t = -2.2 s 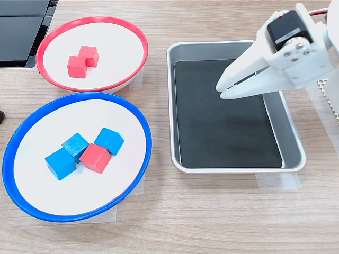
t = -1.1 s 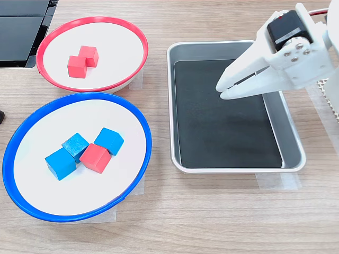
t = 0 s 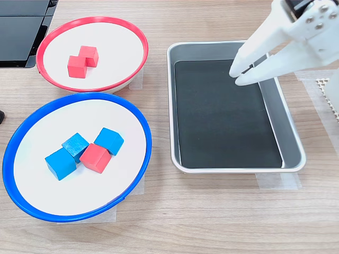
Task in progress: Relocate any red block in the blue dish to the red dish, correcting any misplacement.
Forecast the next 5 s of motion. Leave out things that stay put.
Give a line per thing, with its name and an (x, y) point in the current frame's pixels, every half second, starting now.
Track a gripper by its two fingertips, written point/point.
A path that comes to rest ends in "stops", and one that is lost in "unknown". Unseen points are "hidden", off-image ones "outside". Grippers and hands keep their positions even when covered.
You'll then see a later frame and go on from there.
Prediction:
red block: (95, 158) (95, 158) (95, 158) (95, 158) (95, 158) (95, 158) (95, 158) (94, 159) (93, 159) (91, 158) (87, 155)
blue block: (75, 148) (75, 148) (75, 148) (75, 148) (75, 148) (75, 148) (75, 148) (73, 145) (70, 143) (68, 142) (64, 142)
gripper: (238, 81)/(238, 81) (214, 68)/(214, 68) (162, 96)/(155, 92) (115, 132)/(106, 125) (108, 157)/(98, 150) (105, 162)/(94, 154) (105, 168)/(94, 160) (105, 170)/(94, 161) (104, 164)/(93, 155) (106, 163)/(96, 154) (99, 160)/(93, 154)

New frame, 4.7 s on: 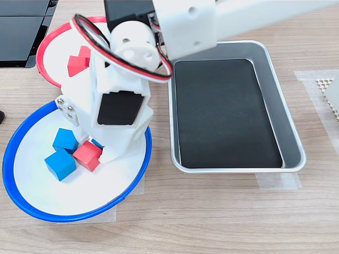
red block: (88, 156) (86, 155) (85, 146) (92, 118) (99, 89) (106, 61) stops
gripper: (102, 161)/(93, 153) (100, 161)/(99, 160) (100, 152)/(100, 152) (88, 99)/(87, 99) (109, 50)/(108, 49) (115, 68)/(115, 68) (116, 71)/(102, 60) (112, 49)/(95, 38) (134, 50)/(133, 49) (208, 74)/(208, 74) (232, 96)/(232, 96)

